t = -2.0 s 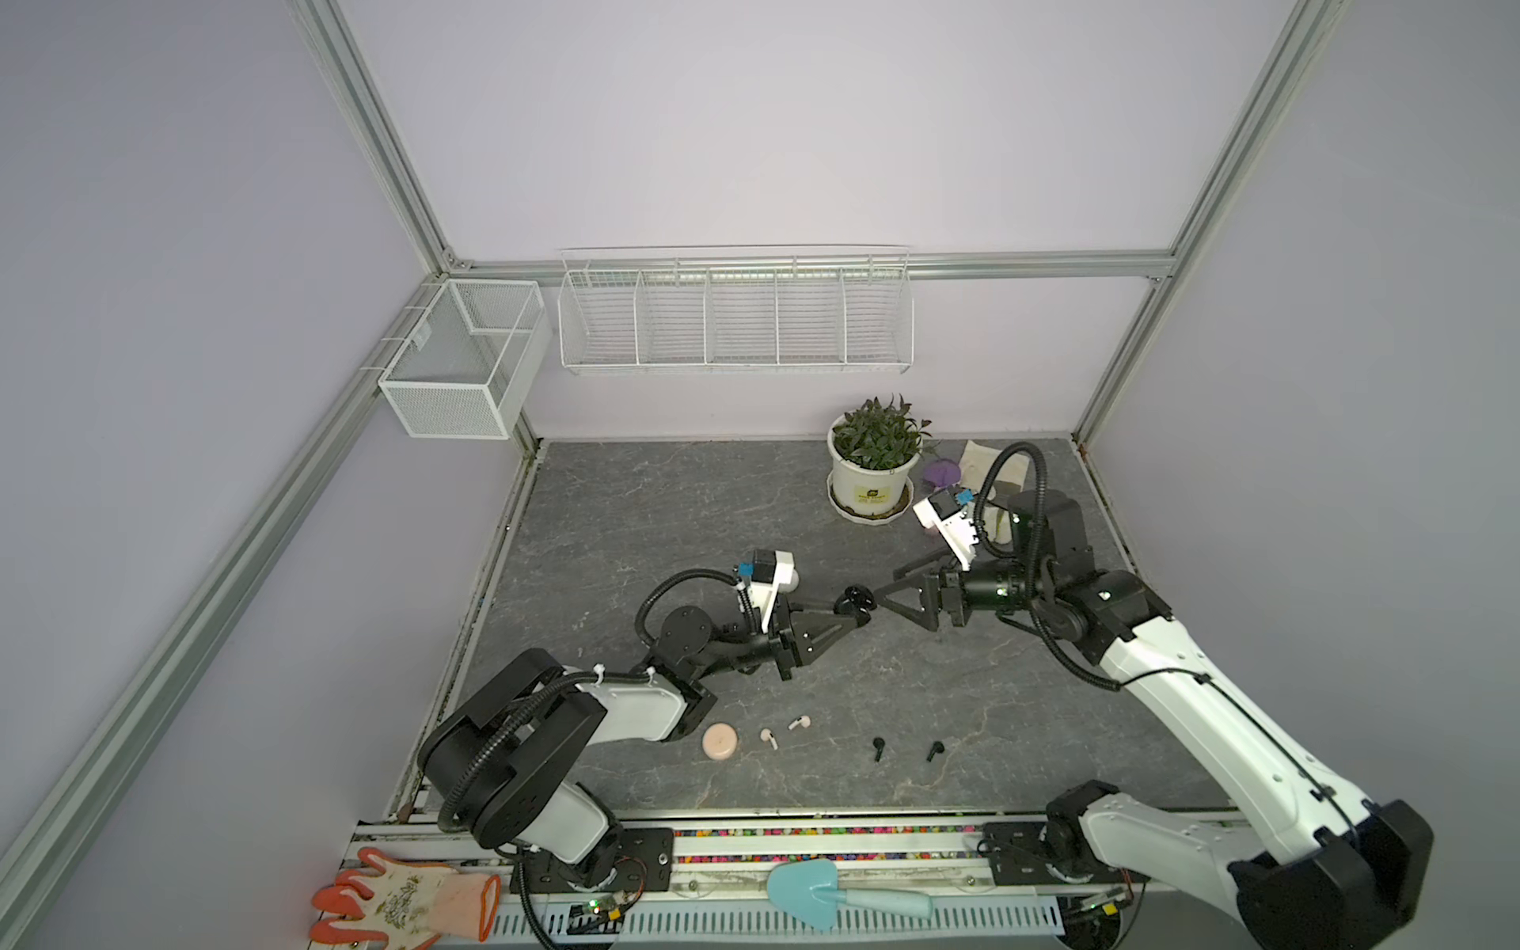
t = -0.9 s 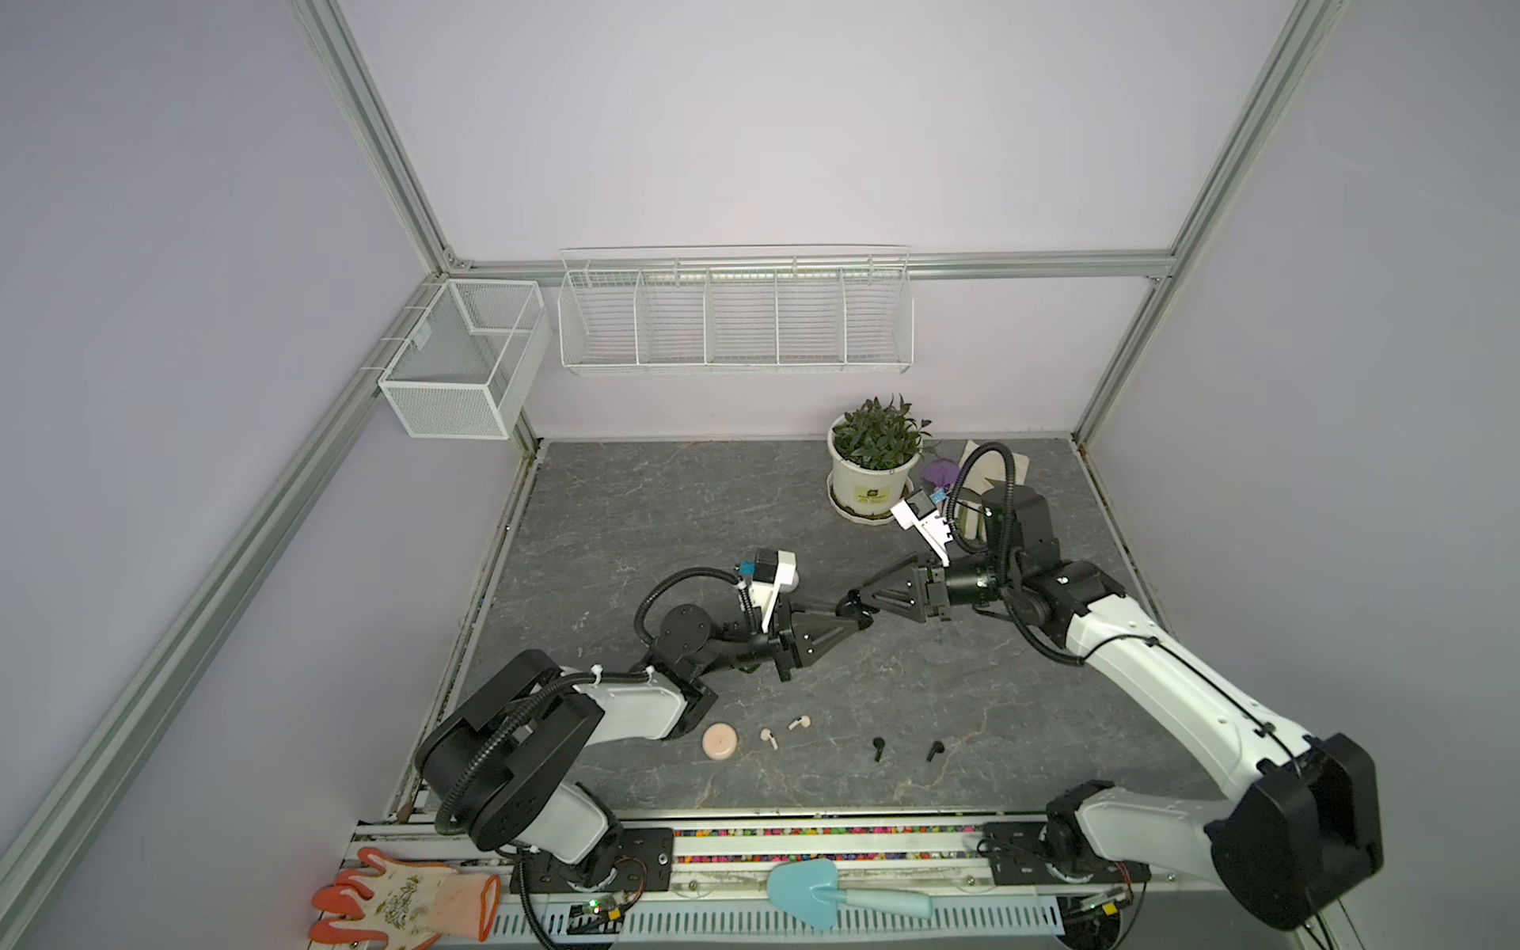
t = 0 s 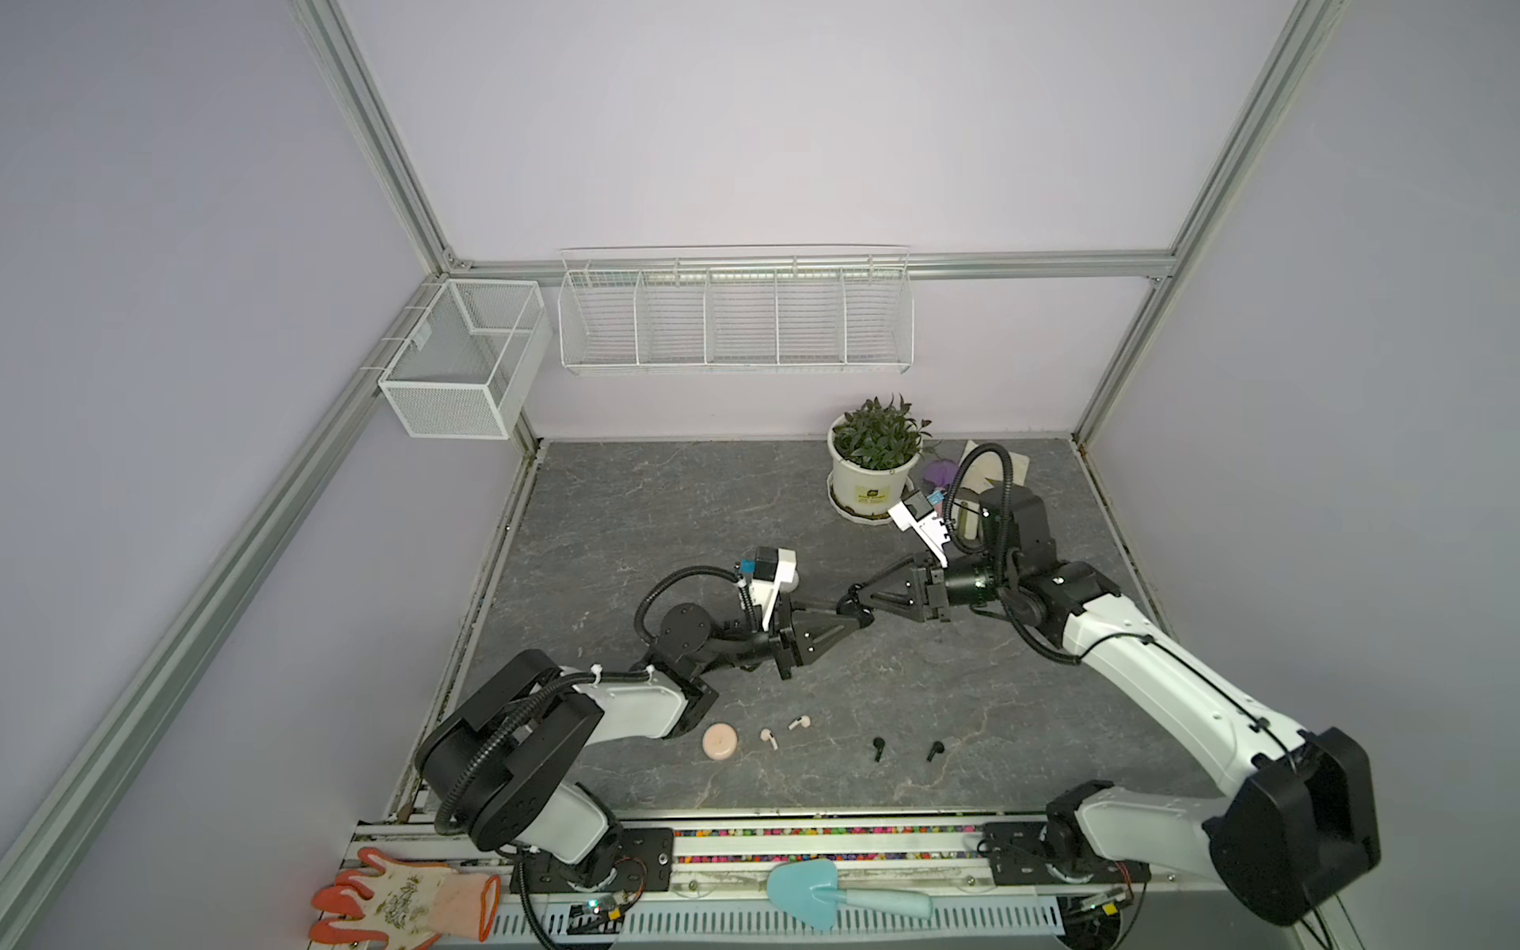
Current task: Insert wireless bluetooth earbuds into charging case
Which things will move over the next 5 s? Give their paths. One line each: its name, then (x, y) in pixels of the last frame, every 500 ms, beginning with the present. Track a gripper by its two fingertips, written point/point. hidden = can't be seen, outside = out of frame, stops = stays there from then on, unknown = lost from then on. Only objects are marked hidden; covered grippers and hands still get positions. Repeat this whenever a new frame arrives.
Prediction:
robot's left gripper: (854, 612)/(856, 622) (854, 612)/(856, 622) (854, 611)/(856, 621) (855, 610)/(857, 620) (848, 595)/(854, 617) (830, 607)/(834, 631) (828, 621)/(834, 649) stops
robot's right gripper: (858, 599)/(859, 591) (858, 598)/(859, 592) (859, 598)/(860, 593) (861, 596)/(862, 593) (868, 597)/(870, 593) (862, 601)/(863, 595) (853, 619)/(855, 613) stops

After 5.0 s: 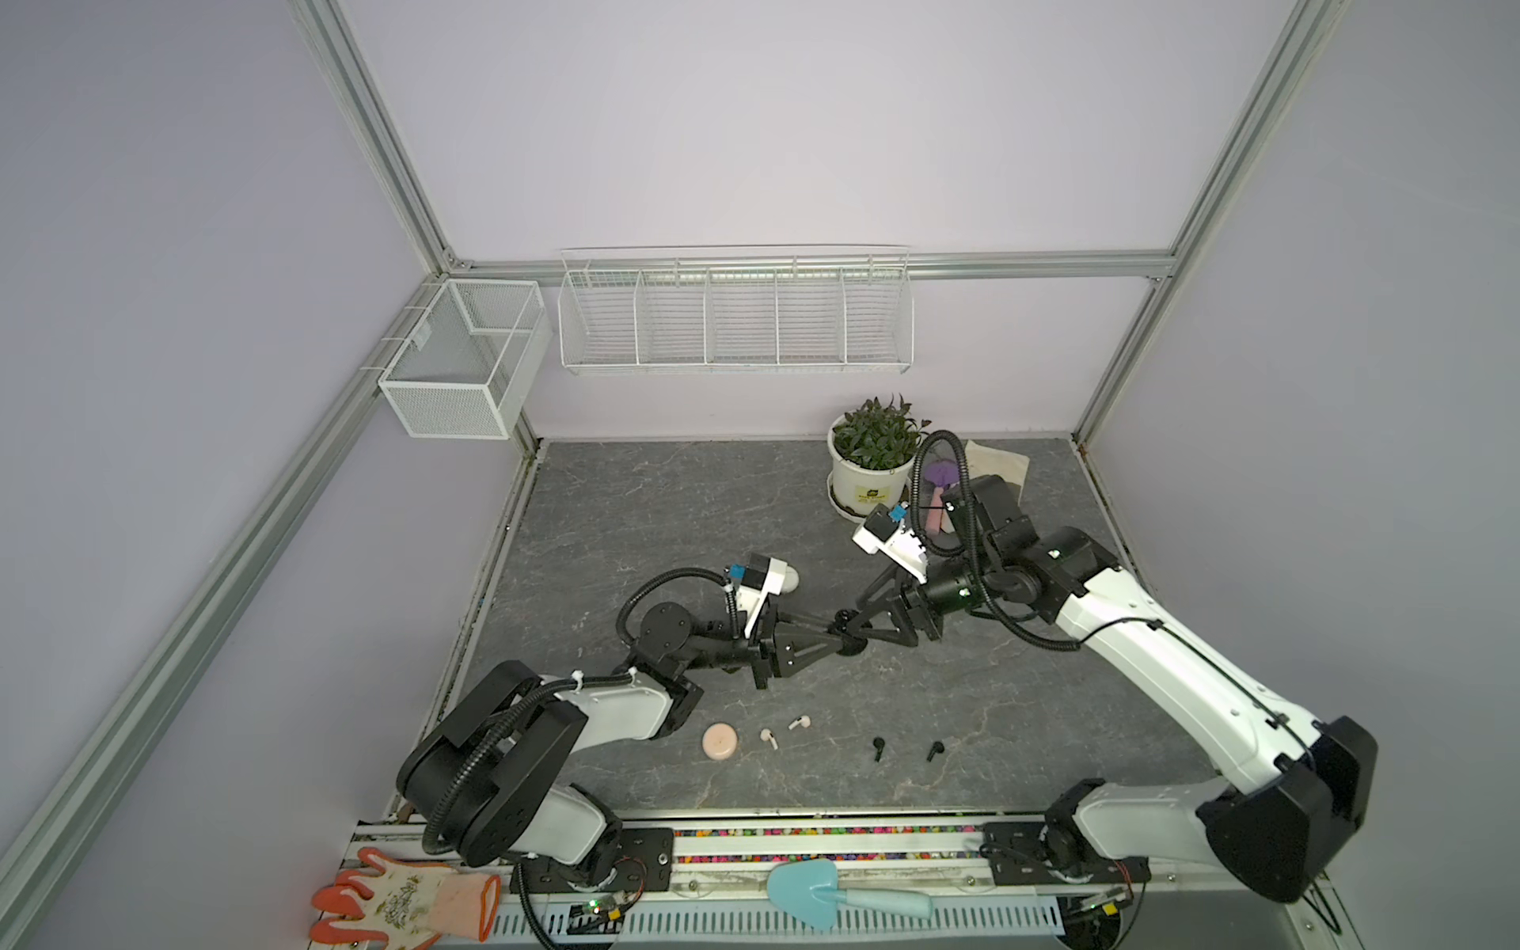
black earbud charging case: (848, 632) (846, 617) (835, 618) (824, 619) (818, 622) (817, 624) (817, 627) (817, 627) (815, 629) (810, 627) (812, 614)
robot's left gripper: (840, 632)/(840, 642) (835, 616)/(836, 628) (821, 613)/(823, 624) (812, 623)/(815, 634) (810, 626)/(813, 636) (809, 627)/(812, 637) (809, 628)/(812, 638) (809, 629)/(812, 640) (807, 630)/(811, 641) (801, 628)/(805, 639) (799, 619)/(803, 629)
robot's right gripper: (850, 630)/(857, 607) (909, 619)/(945, 592) (929, 704)/(967, 698) (879, 731)/(914, 726) (860, 736)/(888, 732) (860, 739)/(884, 736) (861, 741)/(885, 738) (866, 743)/(883, 741) (868, 744)/(882, 742) (874, 740)/(885, 738) (888, 711)/(900, 710)

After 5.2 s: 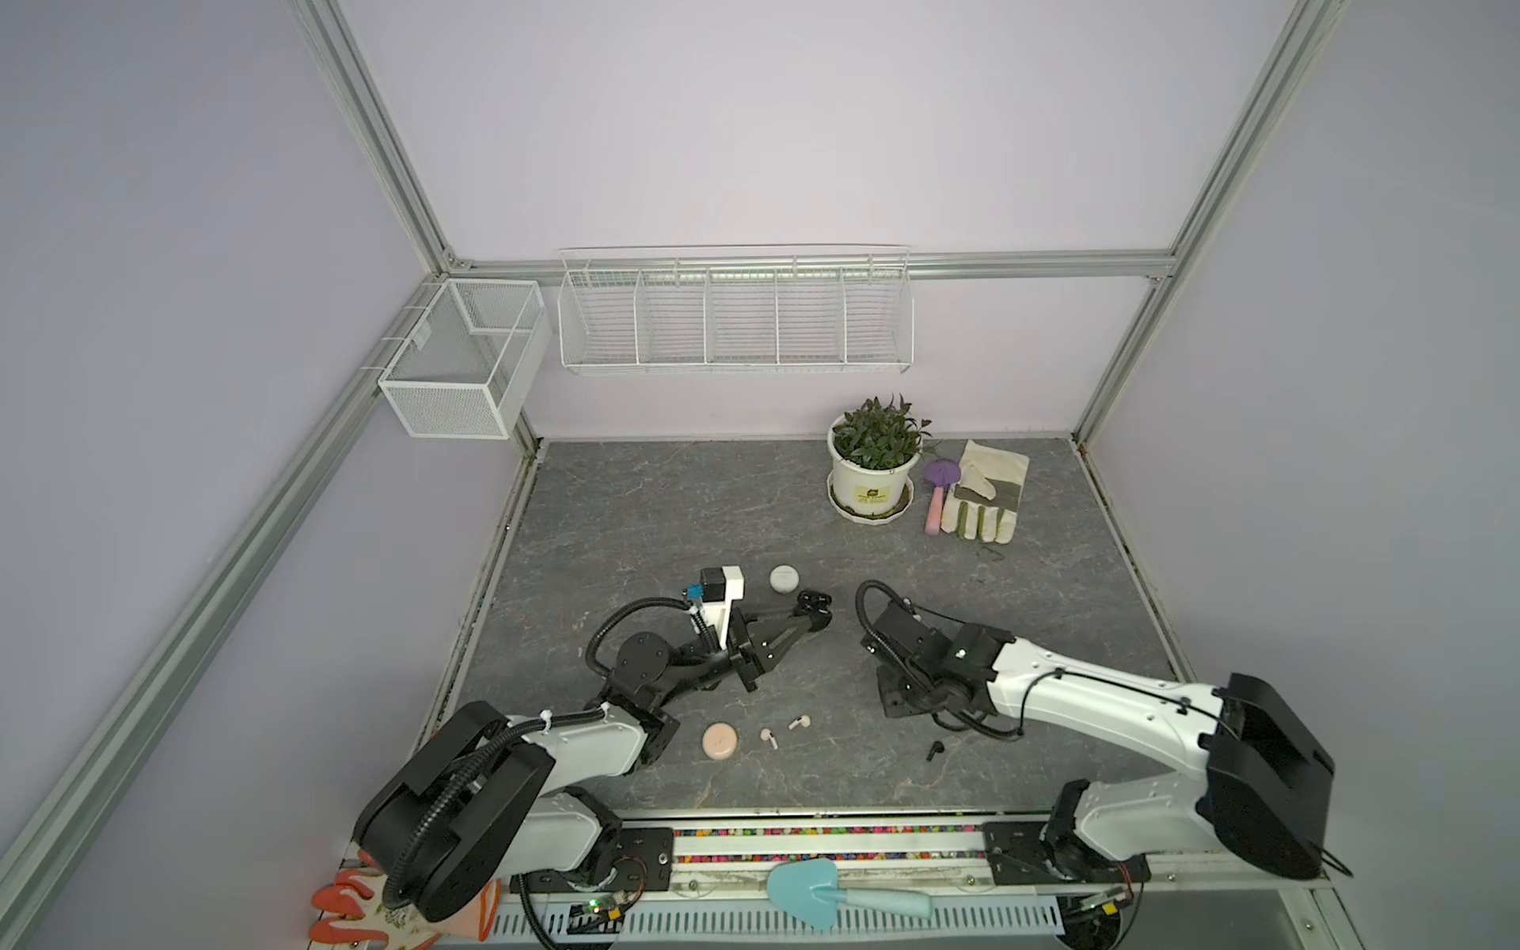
black earbud charging case: (812, 608) (826, 572) stops
robot's left gripper: (803, 611)/(807, 620) (817, 576)/(822, 586) stops
robot's right gripper: (894, 691)/(906, 690) (914, 602)/(926, 599) (877, 558)/(890, 553) (836, 536)/(849, 530) (827, 542)/(839, 537) stops

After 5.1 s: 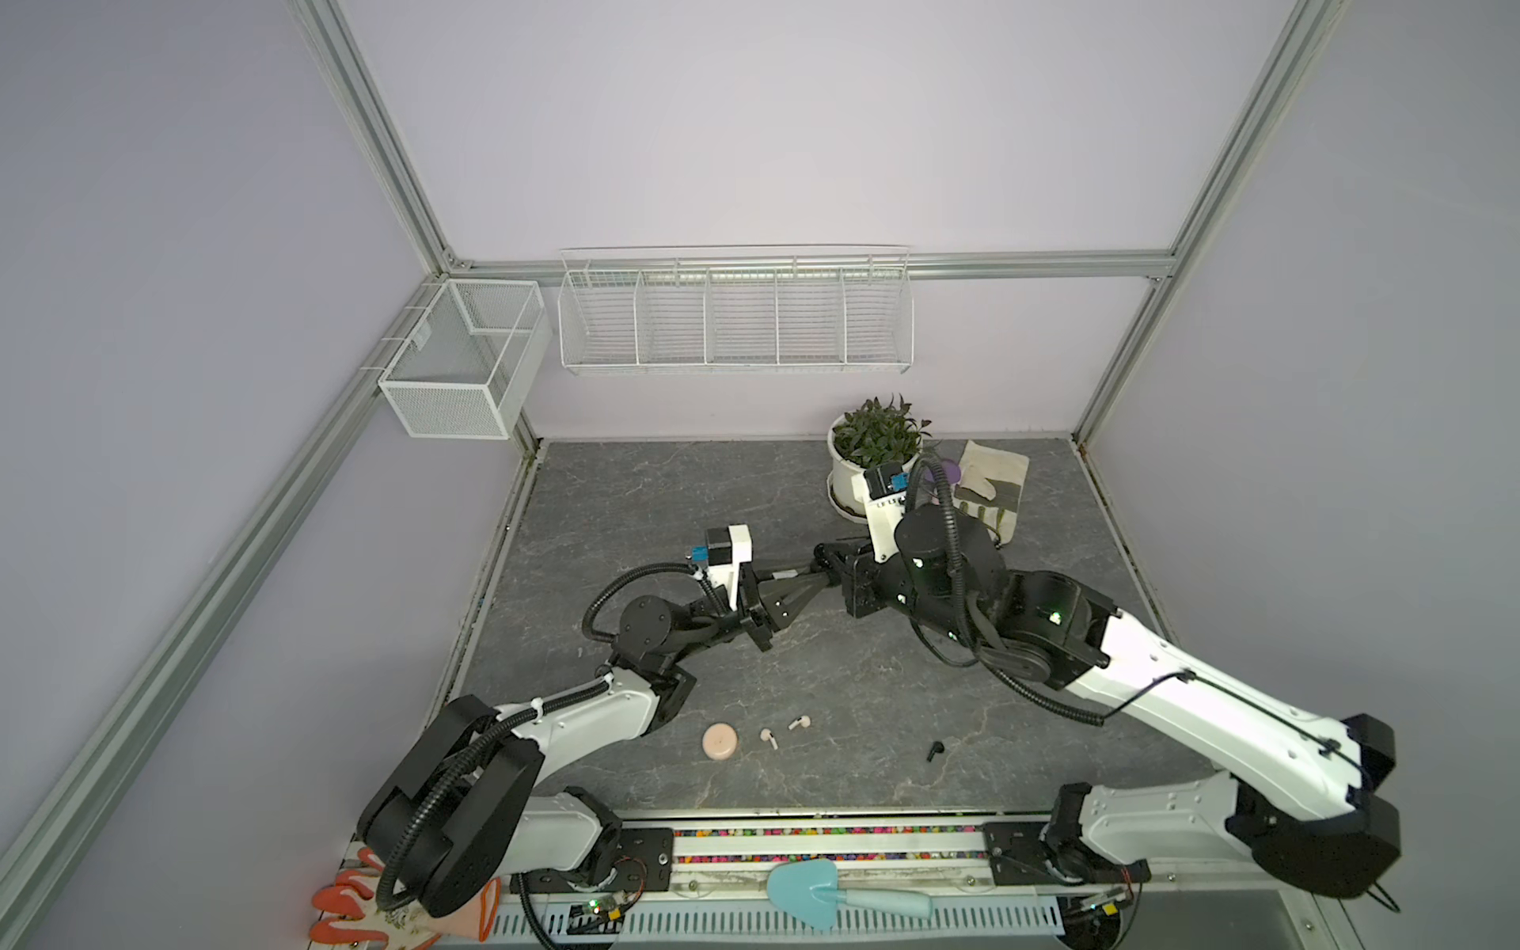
robot's left gripper: (820, 565)/(825, 576) (818, 564)/(822, 575) (812, 558)/(817, 570) (812, 563)/(816, 575) (815, 582)/(820, 594) (816, 593)/(820, 604) stops
robot's right gripper: (826, 548)/(836, 544) (817, 554)/(830, 550) (806, 564)/(845, 546) (852, 566)/(890, 545) (936, 687)/(979, 683) (926, 738)/(960, 741) (926, 747)/(953, 749) (922, 744)/(940, 745) stops

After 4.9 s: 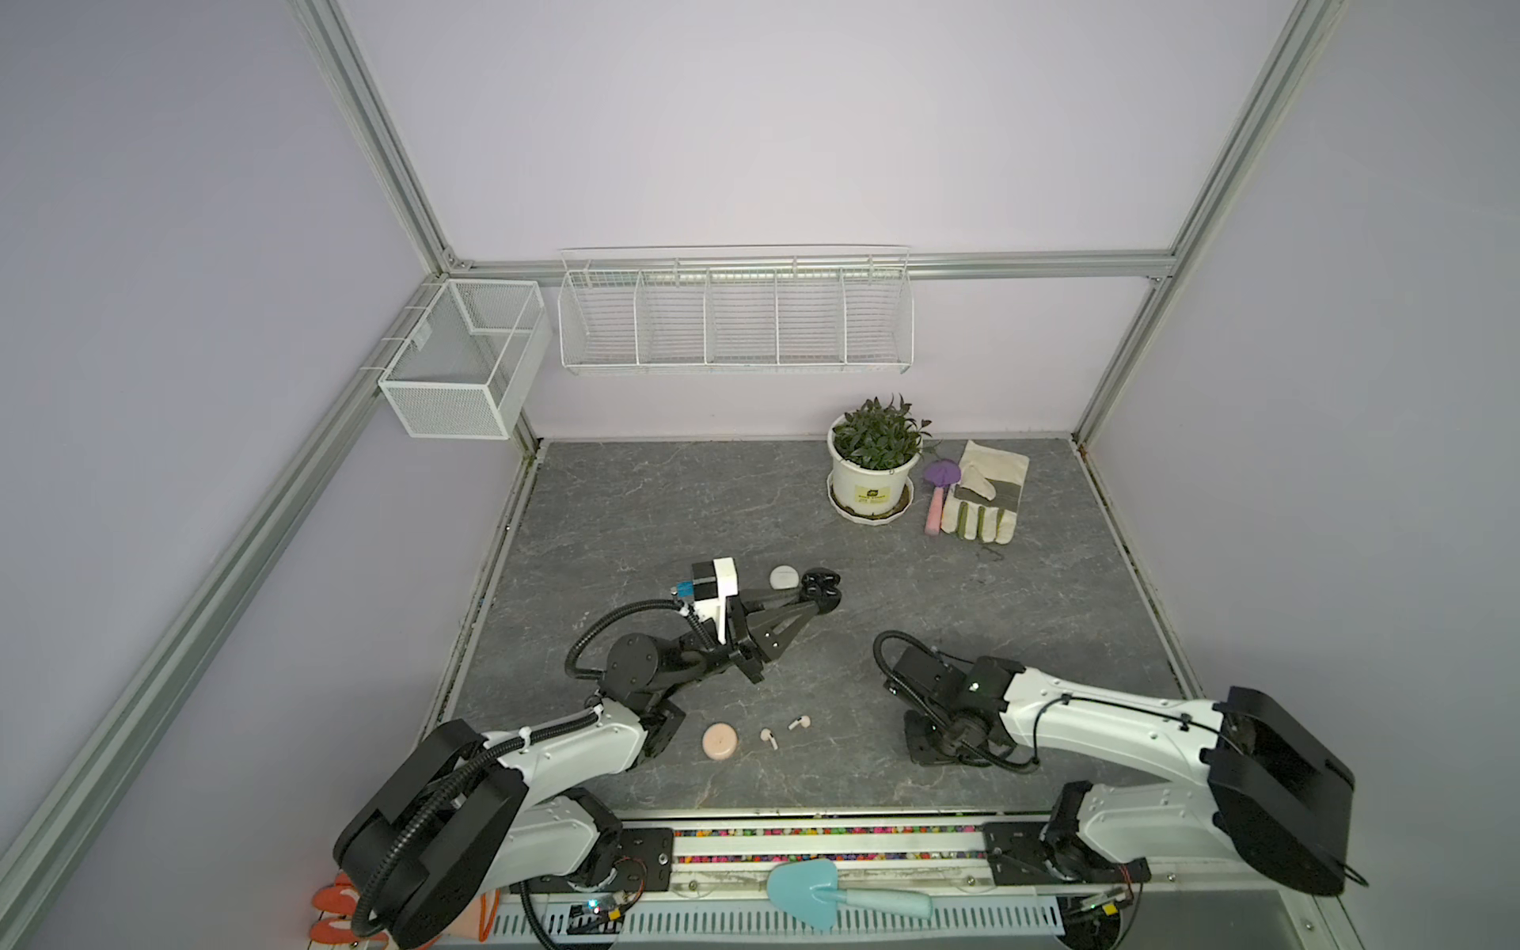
black earbud charging case: (819, 589) (819, 589) (819, 589) (819, 589) (819, 583) (819, 565) stops
black earbud: (826, 596) (826, 596) (826, 596) (826, 596) (826, 590) (826, 572) stops
robot's left gripper: (809, 593)/(814, 604) (808, 592)/(812, 604) (808, 592)/(812, 604) (808, 592)/(812, 604) (808, 589)/(813, 600) (809, 570)/(814, 580) (817, 562)/(822, 573) stops
robot's right gripper: (921, 750)/(936, 749) (923, 750)/(936, 749) (922, 748)/(939, 747) (925, 748)/(937, 747) (929, 732)/(941, 731) (928, 645)/(940, 644) (906, 569)/(919, 565) (865, 534)/(877, 530) (841, 532)/(853, 528) stops

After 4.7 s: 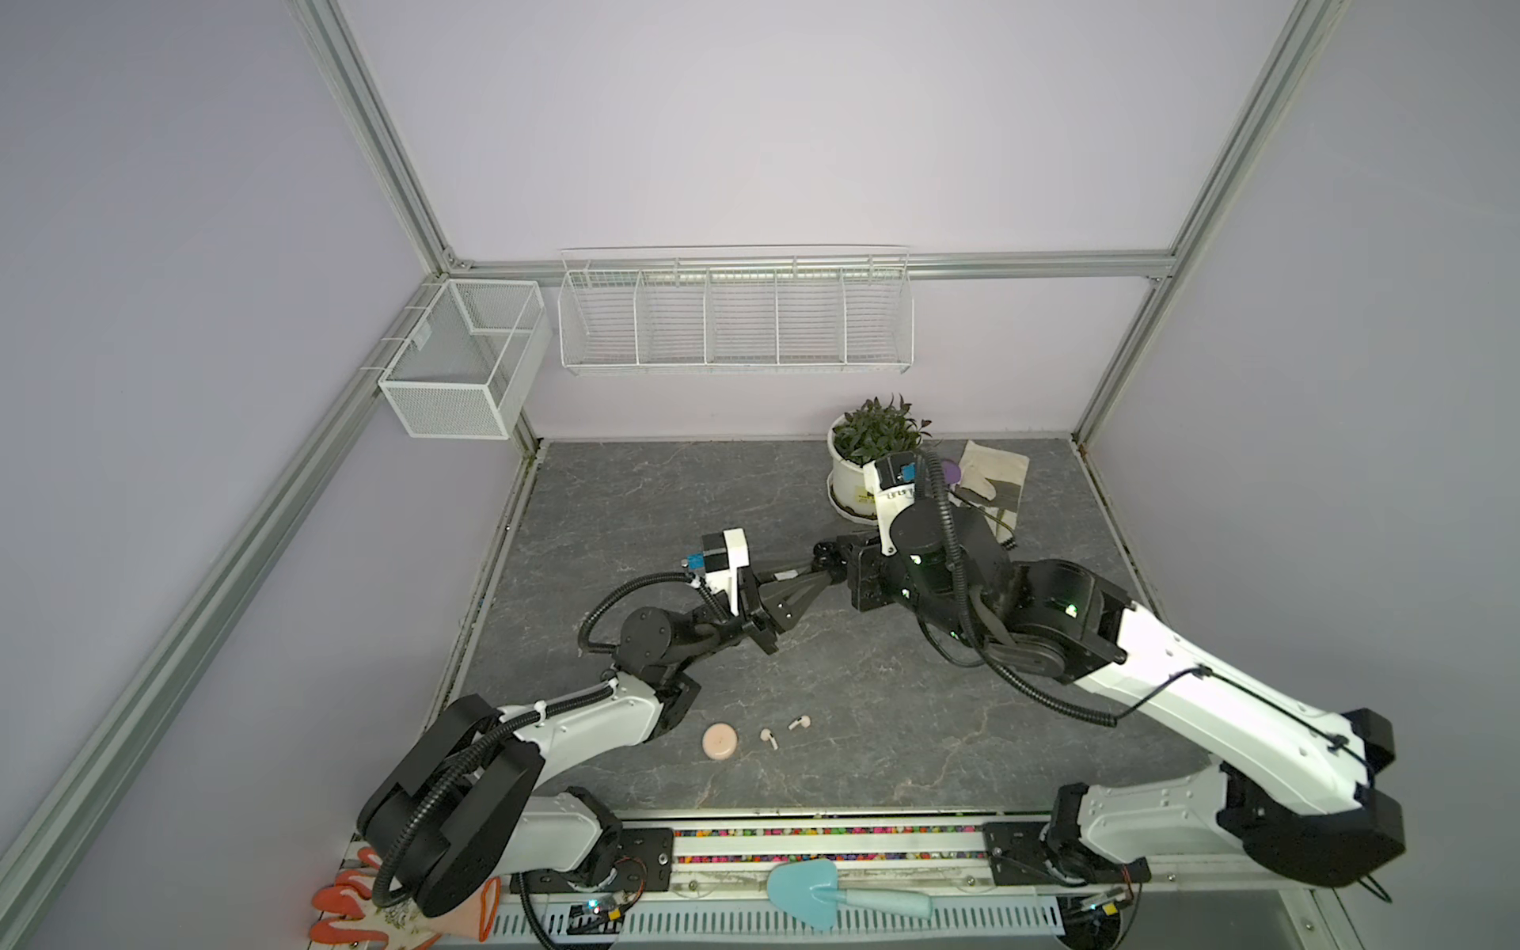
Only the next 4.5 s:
robot's right gripper: (839, 539)/(850, 537) (836, 537)/(845, 535) (833, 538)/(843, 537) (833, 543)/(843, 542) (834, 550)/(844, 548) (829, 554)/(852, 550) (846, 571)/(894, 543) (846, 603)/(863, 572) (841, 593)/(851, 567) (858, 600)/(884, 576)

